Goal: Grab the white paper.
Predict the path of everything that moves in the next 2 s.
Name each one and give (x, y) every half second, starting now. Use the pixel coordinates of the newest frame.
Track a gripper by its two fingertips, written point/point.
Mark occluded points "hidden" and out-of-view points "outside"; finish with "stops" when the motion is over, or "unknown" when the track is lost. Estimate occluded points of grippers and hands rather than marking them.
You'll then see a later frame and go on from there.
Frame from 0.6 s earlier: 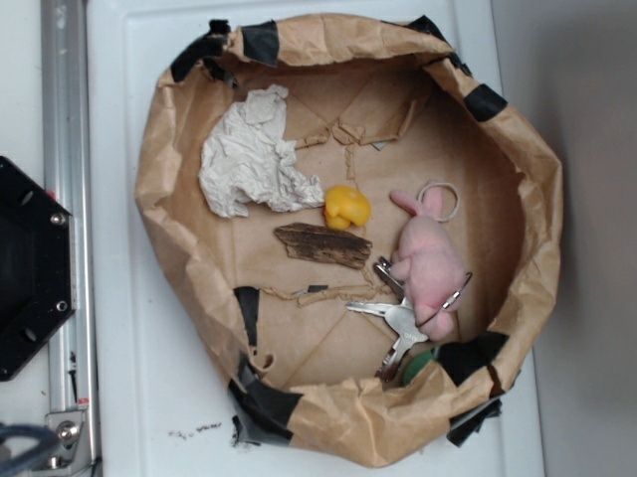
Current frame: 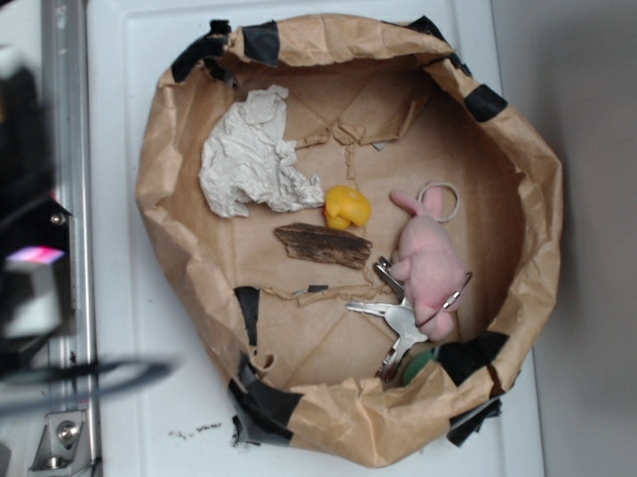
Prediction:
crumpled white paper: (253, 157) (253, 157) (253, 157) (255, 153) (261, 144)
black robot gripper: outside (297, 214)/(322, 142) (307, 278)/(302, 129) (292, 182)/(281, 85) (290, 166)/(281, 115)

